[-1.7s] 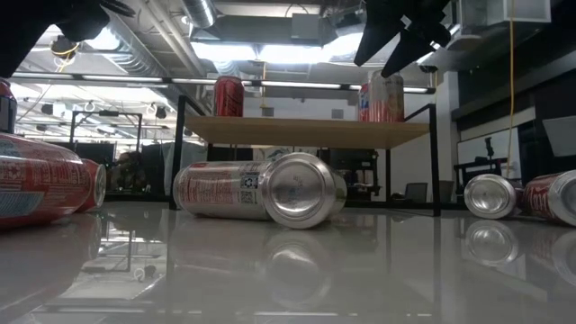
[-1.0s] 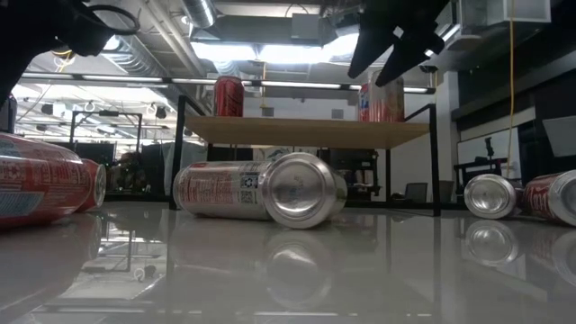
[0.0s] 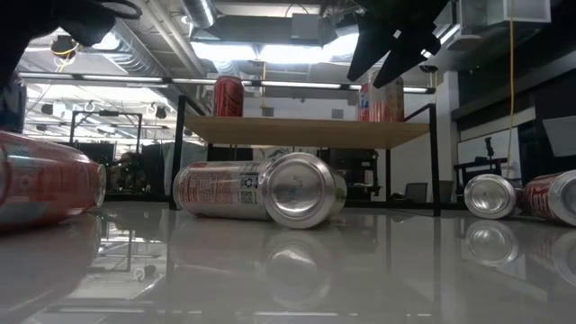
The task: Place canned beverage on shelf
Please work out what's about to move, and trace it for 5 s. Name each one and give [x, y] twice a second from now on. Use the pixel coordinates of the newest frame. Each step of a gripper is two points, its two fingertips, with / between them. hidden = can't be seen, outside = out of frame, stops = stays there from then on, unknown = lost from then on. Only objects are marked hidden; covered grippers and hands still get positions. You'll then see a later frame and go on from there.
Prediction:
red and blue Fanta can: [8, 111] [87, 61] [178, 37] [240, 51] [236, 64] [232, 78] [235, 82] [239, 84] [243, 85] stops
robot's left gripper: outside [30, 44]/[49, 22] [174, 24]/outside [253, 52]/[257, 39] [244, 68]/[241, 63] [236, 71]/[227, 66] [239, 71]/[229, 65] [251, 68]/[244, 64] [255, 58]/[249, 54] outside outside
robot's right gripper: [349, 81]/[375, 88] [346, 78]/[370, 85] [330, 65]/[352, 77] [337, 54]/[343, 76] [338, 54]/[343, 76] [338, 54]/[343, 76] [338, 54]/[343, 76] [338, 54]/[343, 76] [338, 54]/[343, 76] [325, 42]/[333, 68] outside

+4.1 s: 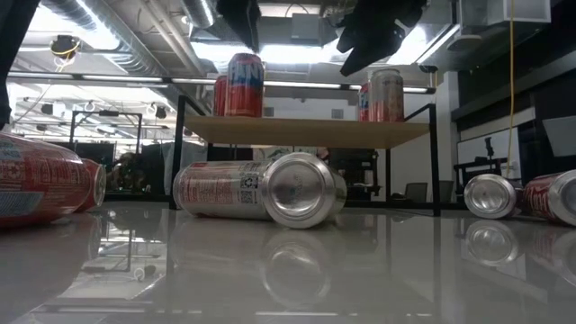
robot's left gripper: [257, 49]/[252, 44] outside outside [171, 49]/[165, 31] [174, 68]/[168, 52] stops
robot's right gripper: [337, 54]/[343, 76] [312, 25]/[321, 55] outside outside/[264, 8] [235, 37]/[256, 53] [232, 50]/[252, 64] [226, 66]/[247, 78] [229, 52]/[249, 66] [233, 49]/[252, 64] [235, 57]/[254, 71] [233, 64]/[252, 76]

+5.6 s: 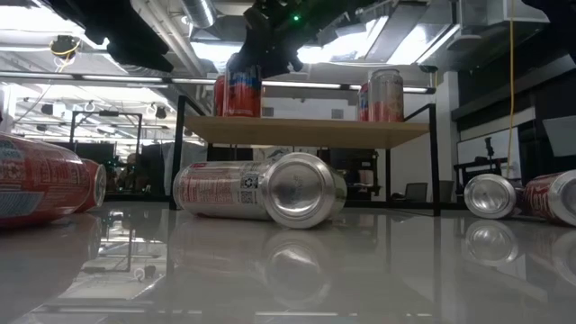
red and blue Fanta can: [242, 86] [278, 89] [316, 79] [333, 83] [340, 88] [333, 93] stops
robot's right gripper: [234, 71]/[250, 80] [268, 75]/[283, 81] [305, 59]/[318, 64] [331, 44]/[346, 50] [332, 70]/[346, 75] [322, 83]/[337, 88] [324, 88]/[340, 91] stops

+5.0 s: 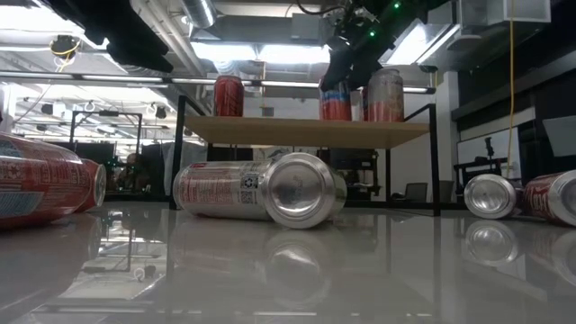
robot's right gripper: [323, 90]/[340, 95] [321, 89]/[341, 95] [318, 84]/[337, 92] [327, 64]/[348, 72] [360, 87]/[381, 93] [363, 104]/[383, 109] [363, 105]/[382, 112] [364, 78]/[383, 86] [334, 33]/[344, 51] [336, 49]/[350, 56] [330, 72]/[345, 73]

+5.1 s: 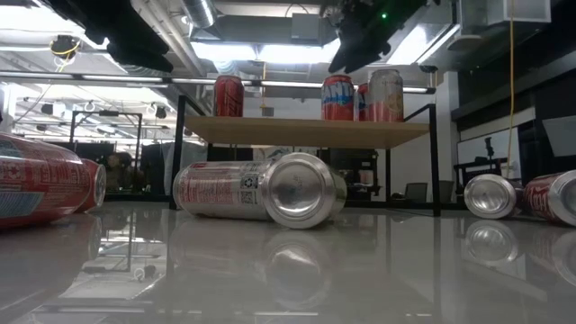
red and blue Fanta can: [65, 185] [65, 185] [65, 185] [65, 185] [65, 185] [64, 185] [60, 185] [57, 185] [83, 160] [110, 135] [192, 37]
robot's left gripper: [174, 69]/[169, 52] [174, 69]/[169, 52] [174, 69]/[169, 52] [173, 70]/[169, 50] [161, 75]/[158, 51] [104, 125]/[94, 114] [69, 173]/[51, 166] [60, 196]/[42, 189] [77, 190]/[69, 179] [147, 141]/[145, 114] [209, 35]/[208, 4]
robot's right gripper: [330, 72]/[345, 73] [332, 78]/[349, 75] [335, 78]/[353, 74] [329, 46]/[346, 47] outside/[330, 3] outside outside/[299, 26] [292, 2]/[295, 31] outside/[294, 29] outside/[294, 30] outside/[278, 3]

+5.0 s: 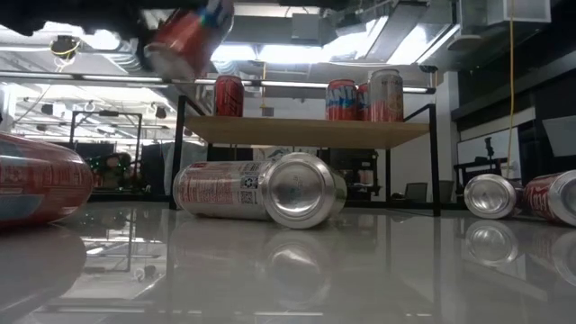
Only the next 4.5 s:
red and blue Fanta can: [192, 37] [237, 31] [303, 55] [325, 74] [330, 81] [331, 80] [332, 72] [332, 68] stops
robot's left gripper: [209, 35]/[208, 4] [243, 29]/[248, 6] [308, 51]/[320, 33] [329, 74]/[342, 58] [328, 75]/[342, 60] [331, 74]/[344, 58] [331, 63]/[343, 47] stops
robot's right gripper: outside/[278, 3] outside outside outside/[350, 14] [332, 25]/[347, 44] [324, 37]/[343, 56] [324, 36]/[345, 61] [322, 34]/[342, 60] [315, 41]/[336, 67] [319, 46]/[334, 64]

